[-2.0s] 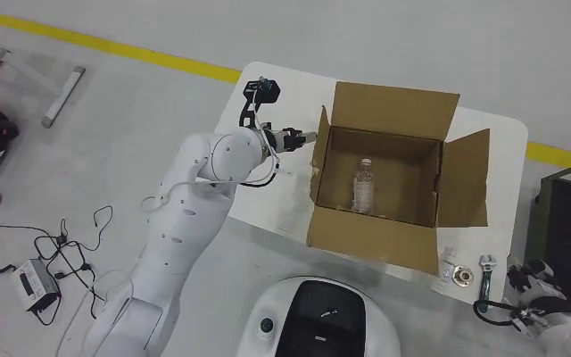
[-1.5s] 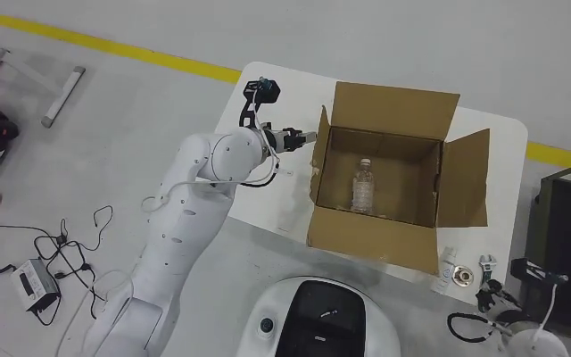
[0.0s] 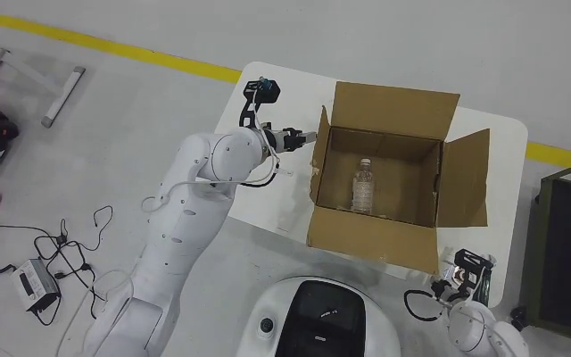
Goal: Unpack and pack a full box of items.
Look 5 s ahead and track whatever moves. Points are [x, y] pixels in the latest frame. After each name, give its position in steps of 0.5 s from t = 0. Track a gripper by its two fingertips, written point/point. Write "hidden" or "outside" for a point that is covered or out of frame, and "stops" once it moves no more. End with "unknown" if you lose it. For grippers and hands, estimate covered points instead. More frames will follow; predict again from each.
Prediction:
white spray bottle: [443, 271] [443, 271] [445, 270] [462, 264] [506, 251] [500, 230] [462, 202] [428, 186] [427, 186] [423, 184] [410, 186]
left gripper: [316, 136]/[313, 138] [316, 136]/[313, 138] [316, 136]/[313, 138] [316, 136]/[313, 138] [316, 136]/[313, 138] [312, 130]/[310, 133] [306, 121]/[304, 125] [290, 106]/[288, 110] [281, 104]/[278, 107] stops
right gripper: [434, 280]/[455, 278] [431, 276]/[453, 276] [435, 274]/[452, 276] [451, 268]/[466, 272] [486, 254]/[503, 263] [478, 234]/[499, 243] [443, 209]/[467, 214] [412, 195]/[437, 198] [415, 195]/[435, 197] [411, 193]/[431, 195] [403, 188]/[418, 193]

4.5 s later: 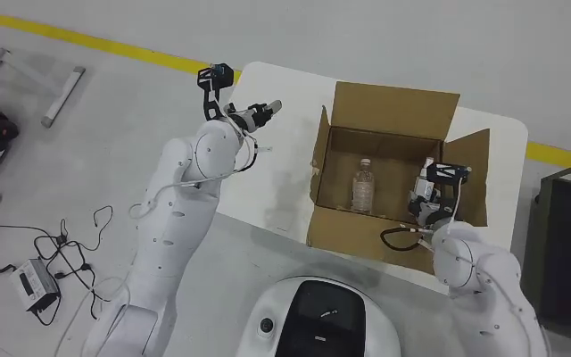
white spray bottle: [423, 184] [410, 186] [397, 189] [386, 191] stops
right gripper: [411, 193]/[431, 195] [403, 188]/[418, 193] [395, 184]/[406, 190] [398, 187]/[406, 194] [446, 223]/[457, 226] [494, 259]/[507, 258] [494, 276]/[509, 272] [479, 280]/[493, 274] [464, 279]/[477, 272] [460, 278]/[472, 271] [458, 278]/[469, 271]

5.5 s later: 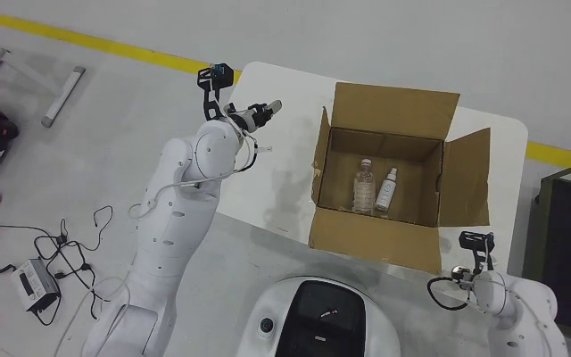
round metal flange: [462, 276] [463, 276] [474, 264] [549, 235] [553, 192] [459, 177] [403, 188] [405, 198] [404, 203] stops
right gripper: [459, 278]/[467, 272] [460, 278]/[467, 272] [469, 267]/[476, 261] [542, 238]/[553, 232] [541, 195]/[553, 187] [448, 181]/[458, 172] [397, 191]/[404, 184] [401, 200]/[408, 195] [399, 204]/[409, 199] outside outside

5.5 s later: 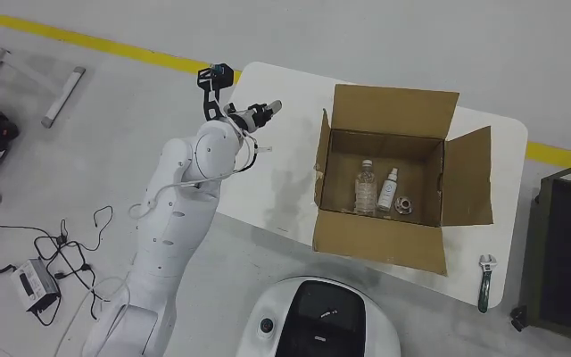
right gripper: outside [533, 304]/[545, 293] [487, 292]/[504, 285] [481, 289]/[497, 285] [480, 288]/[493, 287] [479, 286]/[489, 286] [482, 283]/[489, 283] [485, 279]/[492, 279] outside outside outside

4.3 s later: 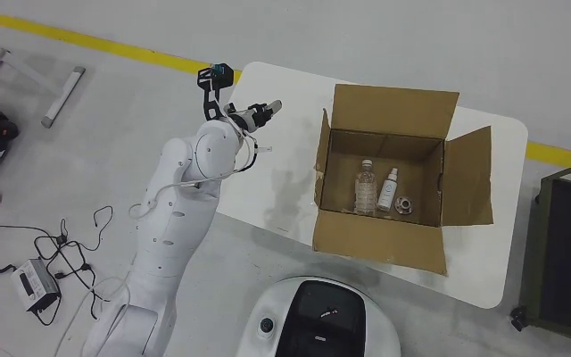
green-handled adjustable wrench: hidden hidden [413, 177] [385, 176] [355, 179] [346, 192] stops
left gripper: [281, 104]/[278, 107] [281, 104]/[278, 107] [281, 104]/[278, 107] [281, 104]/[278, 107] [281, 104]/[278, 107] [281, 104]/[278, 107] [281, 104]/[278, 107] [287, 110]/[284, 114] [291, 120]/[289, 124] [291, 123]/[290, 127] [301, 132]/[300, 135]
right gripper: outside outside [407, 180]/[413, 175] [380, 181]/[386, 176] [352, 183]/[358, 178] [358, 183]/[366, 177] [424, 167]/[430, 162] [488, 185]/[494, 178] [525, 199]/[531, 190] [505, 184]/[513, 178] [475, 171]/[481, 167]

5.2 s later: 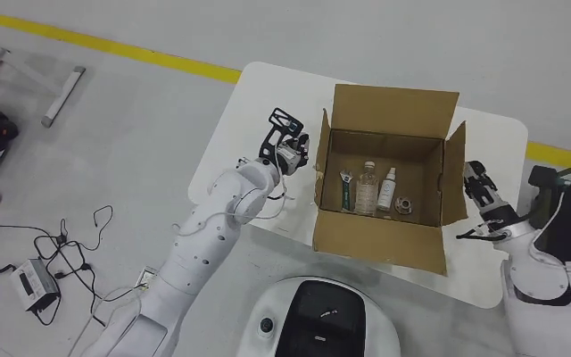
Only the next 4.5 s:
cardboard box: [387, 178] [385, 178] [385, 178] [385, 178] [384, 178] [384, 178] [383, 179] [382, 181] [380, 182] [381, 196]
white spray bottle: [387, 191] [387, 191] [387, 191] [387, 191] [387, 191] [387, 191] [386, 192] [383, 193] [380, 194] [383, 206]
clear plastic water bottle: [367, 189] [367, 189] [367, 189] [367, 189] [367, 189] [367, 189] [366, 189] [364, 190] [362, 190] [363, 203]
left gripper: [308, 138]/[306, 142] [310, 137]/[308, 140] [328, 148]/[326, 152] [346, 160]/[344, 163] [349, 163]/[346, 167] [343, 160]/[341, 163] [338, 159]/[336, 162] [331, 160]/[328, 164] [324, 162]/[321, 165] [321, 173]/[319, 177]
right gripper: [463, 168]/[467, 163] [426, 175]/[431, 169] [425, 178]/[430, 172] [424, 180]/[429, 175] [422, 183]/[426, 177] [443, 174]/[448, 168] [452, 174]/[458, 168] [443, 185]/[448, 179] [434, 196]/[438, 191] [442, 215]/[447, 209]

